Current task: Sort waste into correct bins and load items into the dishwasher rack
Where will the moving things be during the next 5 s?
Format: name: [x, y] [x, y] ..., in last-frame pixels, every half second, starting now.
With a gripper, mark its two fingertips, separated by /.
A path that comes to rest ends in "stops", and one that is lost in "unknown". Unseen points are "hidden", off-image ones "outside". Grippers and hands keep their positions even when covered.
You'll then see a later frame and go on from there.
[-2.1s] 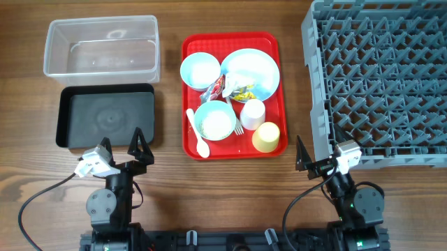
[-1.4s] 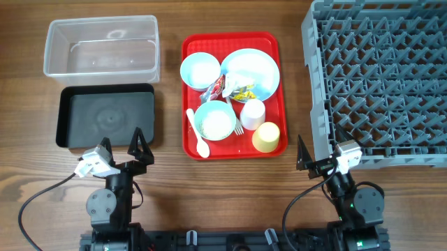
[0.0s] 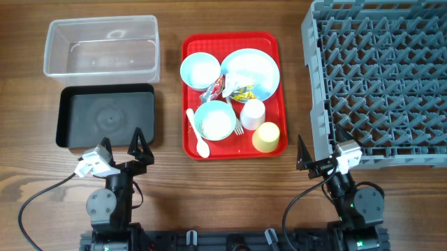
robot's left gripper: [108, 138]/[138, 129] [108, 138]/[138, 129] [110, 137]/[140, 129] [121, 129]/[153, 130] [105, 102]/[145, 105] [138, 62]/[176, 67] [175, 73]/[207, 80] [201, 74]/[227, 82] [215, 84]/[226, 89] [220, 86]/[221, 86] [221, 74]/[221, 74]
robot's right gripper: [299, 136]/[335, 125] [299, 136]/[335, 125] [299, 135]/[335, 125] [303, 133]/[339, 119] [345, 151]/[398, 129] [329, 111]/[377, 97] [294, 101]/[328, 98] [292, 100]/[322, 97] [298, 100]/[330, 97] stops

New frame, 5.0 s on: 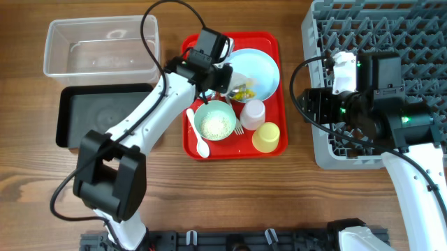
red wrapper: [213, 89] [188, 61] [122, 19] [93, 45] [81, 56] [81, 56] [81, 56] [81, 56] hidden [81, 56] [81, 56]
yellow wrapper: [242, 93] [239, 93] [239, 93] [239, 93] [239, 93] [238, 94] [224, 71] [201, 32] [134, 48] [116, 56] [114, 56]
robot's left gripper: [221, 74]/[221, 74] [197, 55]/[197, 55] [107, 18]/[121, 14] [143, 40]/[175, 37] [216, 68]/[241, 76] [232, 83]/[248, 89] [242, 83]/[242, 83] [202, 30]/[202, 30] [103, 20]/[126, 16] [157, 24]/[190, 27] [220, 61]/[249, 71]

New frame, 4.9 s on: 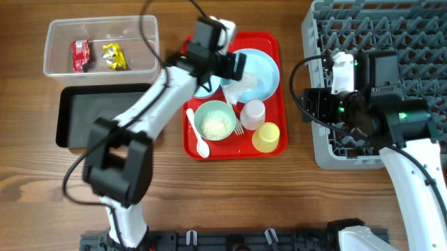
crumpled white napkin: [239, 87] [239, 87] [240, 87] [241, 86] [246, 71] [177, 28] [124, 55] [130, 59] [135, 63] stops
robot's left gripper: [215, 54]/[245, 63] [235, 75]/[242, 78] [242, 77]/[247, 80] [242, 84]/[243, 85] [243, 70]/[243, 70] [155, 19]/[155, 19] [98, 38]/[132, 33] [156, 73]/[189, 75] [201, 115]/[232, 124] [224, 121]/[247, 135] [228, 129]/[232, 131]

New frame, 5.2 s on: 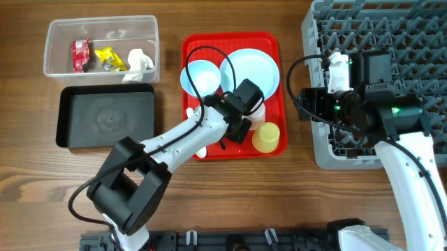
green bowl: hidden [212, 119] hidden hidden hidden [116, 115] [121, 109] [115, 104] [109, 104] [104, 105] [122, 96]
robot's left gripper: [229, 127]/[234, 129] [231, 129]/[231, 129] [219, 108]/[219, 108] [145, 99]/[145, 99] [111, 102]/[111, 102] [119, 107]/[119, 107] [118, 102]/[118, 102] [108, 96]/[108, 96] [104, 96]/[104, 96] [94, 97]/[94, 97] [115, 91]/[115, 91]

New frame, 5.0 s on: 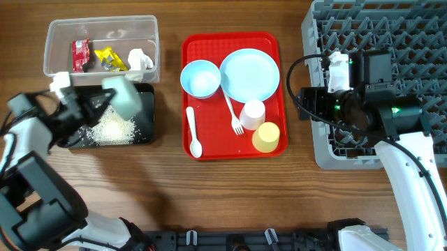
green bowl: [122, 96] [149, 98] [160, 100] hidden [206, 115] [208, 115] [209, 115] [210, 115] [208, 115] [207, 115] [217, 99]
robot's left gripper: [115, 91]/[115, 91] [141, 95]/[141, 95] [168, 98]/[168, 98] [198, 107]/[198, 107] [223, 130]/[223, 130] [219, 120]/[232, 129] [169, 100]/[207, 98] [145, 121]/[177, 108] [139, 146]/[165, 125] stops
robot's right gripper: [295, 100]/[327, 99] [295, 101]/[328, 100] [295, 101]/[328, 99] [294, 100]/[328, 98] [294, 101]/[328, 99] [294, 100]/[328, 99] [278, 104]/[305, 103] [237, 118]/[264, 112] [215, 123]/[236, 120] [218, 119]/[230, 119] [227, 119]/[227, 119]

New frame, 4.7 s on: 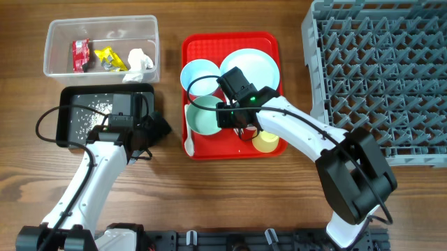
green bowl: [206, 115] [224, 88] [235, 73] hidden [364, 12] [377, 14] [374, 14] [370, 21] [353, 35] [347, 40] [346, 40]
robot's right gripper: [223, 119]/[227, 119] [231, 115]/[231, 115] [305, 36]/[305, 36] outside [368, 10]/[368, 10] [383, 13]/[383, 13] [383, 16]/[384, 16] [380, 25]/[380, 25] [341, 42]/[351, 37] [318, 47]/[338, 35] [252, 58]/[275, 51]

